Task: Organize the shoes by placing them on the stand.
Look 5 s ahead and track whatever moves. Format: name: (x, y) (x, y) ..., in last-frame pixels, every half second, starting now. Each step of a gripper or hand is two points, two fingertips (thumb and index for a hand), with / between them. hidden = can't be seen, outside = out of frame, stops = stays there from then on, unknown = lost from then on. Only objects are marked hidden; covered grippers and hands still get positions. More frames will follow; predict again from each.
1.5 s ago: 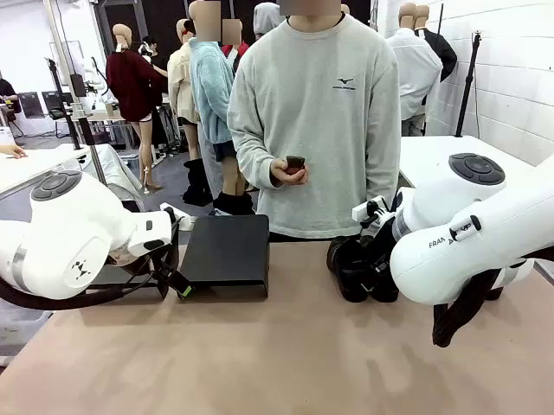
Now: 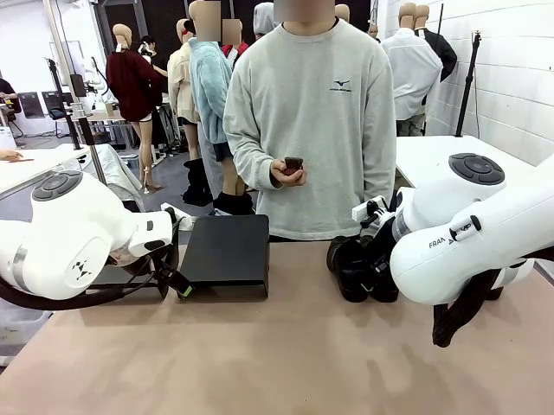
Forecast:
black leather shoe: (349, 269) (349, 269) (349, 269) (349, 269) (349, 269) (348, 268) (339, 247) (322, 201) (305, 154) (298, 141) (300, 150)
red-brown shoe brush: (293, 166) (293, 166) (293, 167) (293, 167) (289, 167) (286, 167) (282, 168) (280, 170) (278, 172) (279, 176) (279, 181)
hand on the left: (285, 166)/(305, 171) (285, 167)/(304, 172) (284, 167)/(304, 172) (284, 168)/(304, 173) (281, 169)/(302, 172) (276, 168)/(298, 171) (272, 168)/(294, 171) (270, 170)/(292, 174) (268, 172)/(290, 177) (268, 175)/(290, 181) (271, 174)/(290, 188)
hand on the right: outside outside outside outside (349, 227)/(343, 235) (338, 231)/(338, 236) (331, 219)/(340, 229) (325, 181)/(328, 197) (320, 144)/(317, 165) (316, 135)/(309, 157) (318, 139)/(312, 162)
robot's left gripper: (186, 293)/(161, 276) (188, 271)/(162, 259) (128, 248)/(103, 243) (114, 232)/(93, 231) stops
robot's right gripper: (393, 267)/(366, 286) (411, 219)/(383, 239) (470, 216)/(447, 228) (491, 221)/(470, 231) (493, 220)/(471, 230) (493, 220)/(471, 230) (493, 220)/(471, 230) (493, 220)/(471, 230) (493, 220)/(471, 230) (494, 219)/(471, 230) (494, 209)/(469, 220)

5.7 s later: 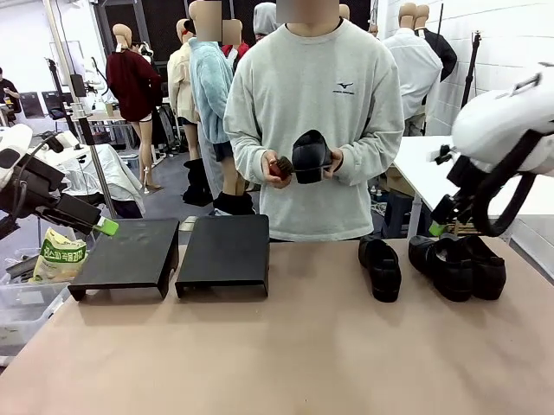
black leather shoe: (442, 268) (442, 268) (442, 268) (442, 268) (442, 268) (442, 268) (442, 268) (455, 249) (465, 237) (467, 239) (442, 249)
black leather shoe: (312, 156) (317, 157) (313, 161) (313, 161) (313, 162) (314, 161) (314, 159) (317, 161) (321, 164) (322, 157) (321, 151)
red-brown shoe brush: (281, 168) (288, 140) (299, 121) (299, 122) (299, 124) (305, 124) (315, 126) (318, 138) (320, 135) (302, 127) (295, 128)
hand on the left: (274, 161)/(289, 178) (285, 125)/(293, 136) (300, 105)/(319, 103) (296, 111)/(312, 110) (292, 117)/(305, 117) (299, 120)/(314, 115) (305, 125)/(319, 121) (306, 134)/(320, 130) (308, 131)/(325, 128) (292, 125)/(306, 124) (286, 122)/(298, 126)
hand on the right: (331, 153)/(323, 173) (334, 153)/(302, 168) (332, 154)/(298, 169) (332, 154)/(297, 170) (332, 155)/(297, 171) (333, 154)/(297, 169) (333, 155)/(298, 169) (335, 155)/(300, 171) (338, 156)/(302, 172) (338, 150)/(302, 165) (339, 145)/(303, 159)
robot's right gripper: (462, 222)/(435, 232) (447, 255)/(422, 263) (455, 262)/(427, 270) (453, 258)/(424, 268) (449, 262)/(420, 272) (440, 272)/(425, 277) (435, 273)/(433, 274) (438, 263)/(437, 263) (456, 244)/(454, 244) (458, 251)/(456, 251) (454, 250)/(452, 251)

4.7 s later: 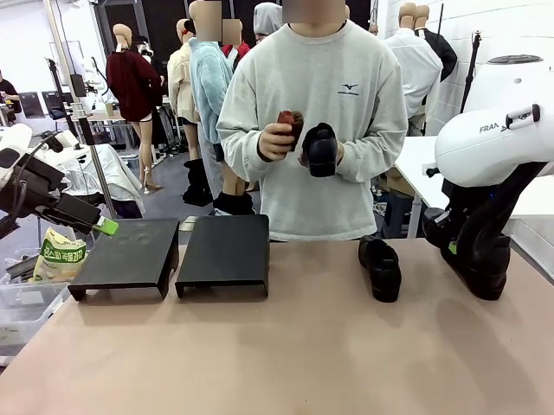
black leather shoe: (467, 240) (425, 255) (388, 277) (357, 308) (337, 327) (333, 332) (329, 337) stops
red-brown shoe brush: (290, 129) (298, 128) (303, 129) (306, 132) (306, 132) (306, 141) (297, 141) (280, 146) (287, 130) (309, 122) (323, 124)
hand on the left: (280, 125)/(292, 128) (290, 120)/(301, 124) (296, 118)/(309, 122) (299, 121)/(312, 122) (300, 120)/(311, 123) (304, 123)/(309, 133) (295, 121)/(300, 136) (273, 128)/(283, 141) (279, 121)/(289, 126) (305, 116)/(322, 127) (320, 117)/(336, 131)
hand on the right: (338, 145)/(301, 160) (339, 144)/(303, 158) (340, 144)/(305, 158) (341, 145)/(306, 159) (341, 145)/(307, 160) (341, 146)/(307, 161) (339, 146)/(306, 161) (337, 145)/(303, 162) (337, 145)/(303, 162) (335, 145)/(301, 162) (334, 147)/(315, 164)
robot's right gripper: (457, 251)/(455, 251) (435, 254)/(433, 254) (357, 284)/(355, 284) (327, 318)/(325, 318) (323, 331)/(321, 331) (313, 340)/(311, 341) (316, 341)/(302, 344) (332, 332)/(296, 342) (336, 326)/(293, 338) (336, 326)/(293, 339) (355, 274)/(311, 288)

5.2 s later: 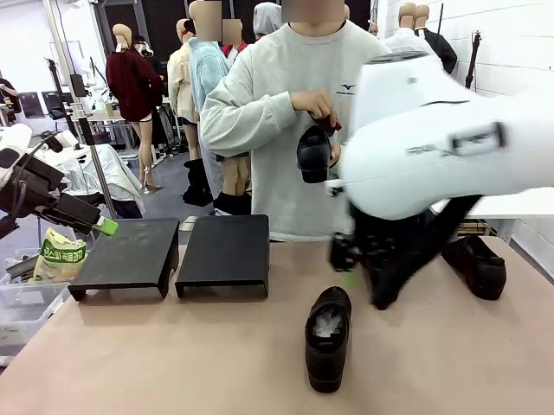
black leather shoe: (313, 154) (312, 153) (316, 156) (314, 158) (313, 159) (320, 158) (321, 155) (321, 149) (319, 144) (317, 147) (320, 144)
red-brown shoe brush: (325, 121) (326, 126) (325, 128) (324, 128) (321, 134) (327, 121) (321, 113) (305, 147) (300, 160) (297, 104) (288, 151)
hand on the left: (321, 115)/(335, 125) (322, 115)/(338, 124) (321, 119)/(336, 131) (320, 116)/(336, 125) (318, 124)/(333, 135) (323, 115)/(338, 122) (314, 105)/(327, 108) (303, 136)/(309, 147) (300, 150)/(304, 166) (291, 99)/(300, 109) (286, 142)/(289, 154)
hand on the right: (333, 148)/(325, 166) (331, 147)/(324, 165) (334, 148)/(327, 167) (334, 149)/(326, 168) (334, 150)/(326, 168) (337, 149)/(330, 168) (339, 148)/(321, 165) (338, 146)/(303, 159) (337, 145)/(302, 156) (334, 146)/(300, 158) (338, 144)/(306, 158)
robot's left gripper: (113, 232)/(92, 230) (115, 232)/(93, 230) (188, 258)/(156, 251) (259, 290)/(222, 284) (282, 300)/(244, 295) (292, 313)/(252, 308) (312, 328)/(270, 325) (322, 340)/(280, 336) (329, 349)/(288, 346) (328, 351)/(303, 349) (309, 354)/(305, 353)
robot's right gripper: (397, 272)/(351, 284) (491, 300)/(444, 309) stops

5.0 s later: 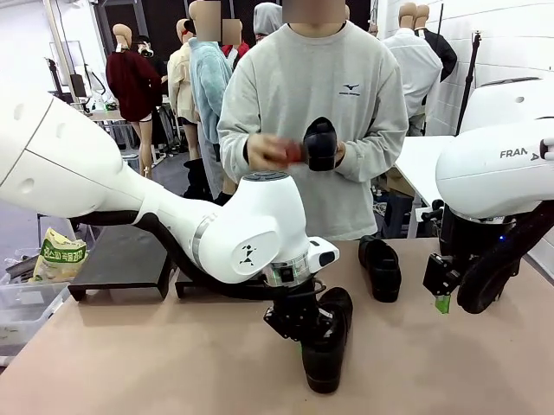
black leather shoe: (326, 340) (328, 331) (262, 281) (151, 233) (121, 224) (108, 227) (87, 236) (90, 237) (93, 236) (97, 238) (101, 243)
black leather shoe: (320, 144) (318, 134) (319, 137) (319, 146) (322, 147) (326, 148) (328, 155) (325, 152) (320, 150) (318, 154) (318, 162)
red-brown shoe brush: (288, 151) (301, 177) (306, 188) (314, 182) (303, 182) (298, 185) (319, 188) (303, 194) (314, 185) (302, 182) (294, 191)
hand on the left: (286, 142)/(289, 154) (294, 168)/(300, 180) (302, 179)/(305, 193) (308, 175)/(322, 191) (295, 178)/(312, 196) (288, 182)/(306, 200) (310, 186)/(325, 198) (295, 192)/(304, 208) (308, 186)/(317, 200) (293, 182)/(303, 197) (285, 188)/(293, 207)
robot's left gripper: (309, 354)/(305, 353) (308, 351)/(306, 350) (239, 290)/(237, 290) (116, 250)/(114, 250) (105, 246)/(103, 247) (80, 245)/(78, 246) (61, 254)/(59, 255) (66, 255)/(65, 255) (69, 257)/(67, 257) (78, 250)/(76, 250) (83, 259)/(81, 259)

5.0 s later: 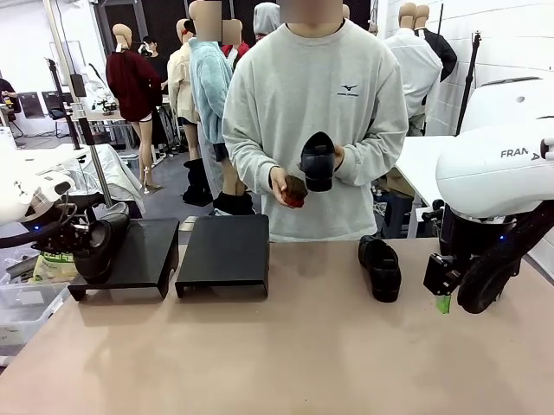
black leather shoe: (318, 162) (321, 167) (327, 183) (330, 202) (332, 220) (335, 243) (338, 262) (339, 267) stops
red-brown shoe brush: (294, 191) (284, 192) (271, 185) (272, 185) (274, 185) (275, 185) (277, 184) stops
hand on the left: (285, 188)/(293, 207) (274, 188)/(283, 206) (261, 181)/(279, 195) (263, 180)/(280, 195) (264, 180)/(282, 194) (266, 179)/(284, 194) (269, 178)/(285, 194) (271, 179)/(288, 195) stops
hand on the right: (335, 148)/(301, 165) (337, 151)/(302, 169) (341, 161)/(307, 182) (333, 175)/(310, 193) (325, 189)/(313, 204) (327, 212)/(330, 224) (329, 232)/(343, 241) (331, 236)/(334, 242) (337, 234)/(326, 236) (343, 232)/(335, 231) outside
robot's left gripper: (83, 259)/(81, 259) (81, 260)/(78, 261) (86, 256)/(68, 260) (88, 243)/(53, 248) (87, 238)/(50, 243) (87, 240)/(51, 245) (87, 240)/(51, 245) (92, 209)/(53, 207) (153, 258)/(119, 257) (173, 272)/(141, 275) (171, 269)/(138, 272)
robot's right gripper: (490, 299)/(443, 309) (490, 299)/(443, 309) (490, 299)/(443, 309) (490, 299)/(443, 309) (490, 299)/(443, 309) (490, 299)/(443, 309) (490, 299)/(443, 309) (490, 299)/(443, 309) (490, 299)/(443, 309) (490, 299)/(443, 309) (531, 273)/(481, 277)

